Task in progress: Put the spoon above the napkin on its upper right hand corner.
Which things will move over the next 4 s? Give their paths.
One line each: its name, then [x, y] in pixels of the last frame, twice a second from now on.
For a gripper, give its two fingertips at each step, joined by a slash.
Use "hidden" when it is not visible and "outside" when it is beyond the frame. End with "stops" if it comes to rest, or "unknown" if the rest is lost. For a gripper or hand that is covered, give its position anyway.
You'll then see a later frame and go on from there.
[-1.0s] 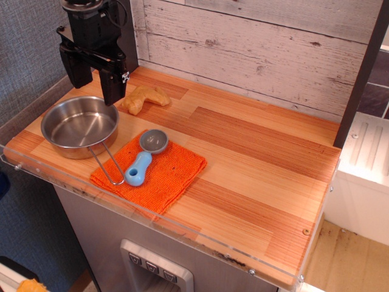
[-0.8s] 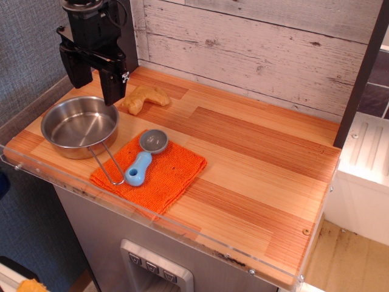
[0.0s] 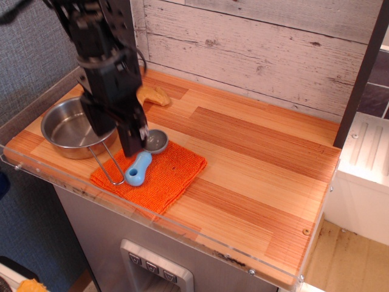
blue-handled gray spoon: [146, 157] [146, 157] [146, 157] [151, 158] [156, 151] [212, 114] [250, 113] [244, 127] [248, 133]
black robot gripper: [105, 133]/[134, 154] [120, 145]/[149, 170] [129, 153]/[159, 178] [135, 164]/[154, 177] [140, 159]/[157, 169] [197, 124]/[215, 133] [236, 126]/[256, 133] [226, 130]/[256, 143] [181, 93]/[216, 109]

